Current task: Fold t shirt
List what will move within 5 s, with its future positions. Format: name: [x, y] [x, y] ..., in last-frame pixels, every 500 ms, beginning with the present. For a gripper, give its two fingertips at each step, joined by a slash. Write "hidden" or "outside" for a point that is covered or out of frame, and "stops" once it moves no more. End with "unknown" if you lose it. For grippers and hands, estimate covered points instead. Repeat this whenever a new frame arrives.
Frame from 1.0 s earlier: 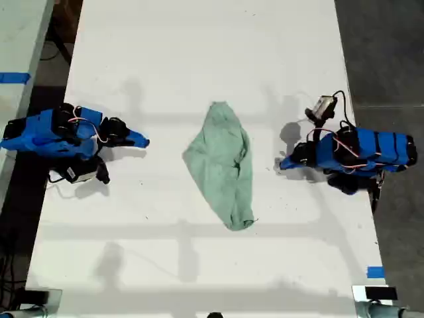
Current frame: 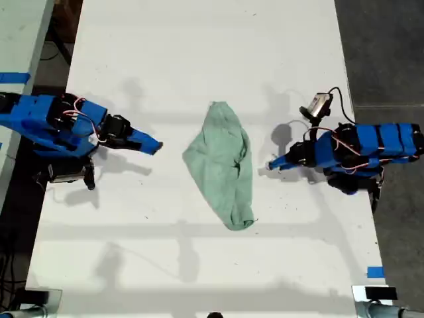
green t-shirt: [222, 164] [222, 165] [223, 165] [223, 167] [221, 172] [218, 177] [215, 176] [204, 150] [201, 148] stops
robot's left gripper: [155, 150]/[156, 148] [202, 201]/[212, 203] [205, 202]/[217, 201] [208, 198]/[218, 195] [221, 198]/[221, 198] [209, 213]/[209, 213] [208, 211]/[208, 211] [197, 141]/[198, 141] [169, 120]/[172, 118] [133, 121]/[133, 121] [144, 160]/[145, 160]
robot's right gripper: [279, 166]/[284, 167] [256, 183]/[267, 183] [247, 191]/[257, 190] [246, 193]/[247, 192] [244, 194]/[245, 194] [242, 201]/[243, 201] [238, 202]/[239, 201] [230, 132]/[233, 132] [265, 122]/[281, 124] [286, 146]/[288, 146] [287, 172]/[288, 172]

